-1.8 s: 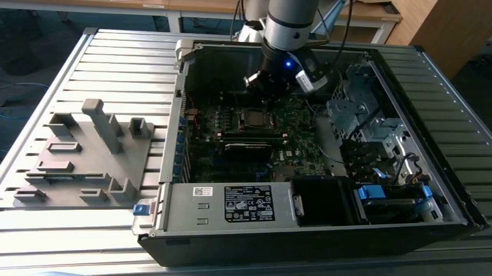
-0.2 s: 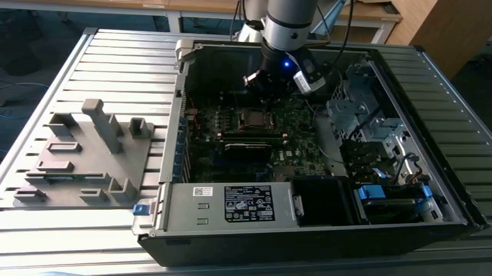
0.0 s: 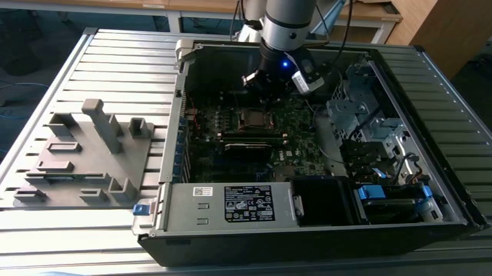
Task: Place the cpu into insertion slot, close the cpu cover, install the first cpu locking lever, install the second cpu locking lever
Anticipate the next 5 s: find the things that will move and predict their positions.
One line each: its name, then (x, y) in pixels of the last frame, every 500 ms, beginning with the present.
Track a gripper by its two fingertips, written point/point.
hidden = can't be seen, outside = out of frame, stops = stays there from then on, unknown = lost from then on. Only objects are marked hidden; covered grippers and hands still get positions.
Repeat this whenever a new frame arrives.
gripper: (268, 110)/(267, 110) (264, 110)/(264, 110) (261, 110)/(261, 110) (258, 110)/(258, 110) (258, 110)/(257, 110) (253, 110)/(253, 110) stops

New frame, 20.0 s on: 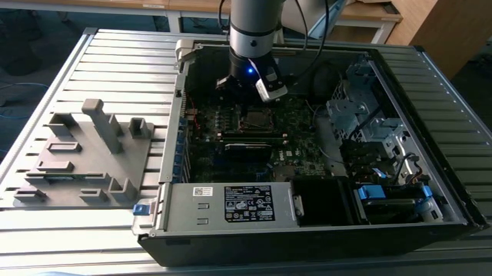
gripper: (246, 115)/(246, 115) (246, 115)/(246, 115) (248, 115)/(247, 115) (252, 115)/(251, 115) (255, 115)/(255, 115) stops

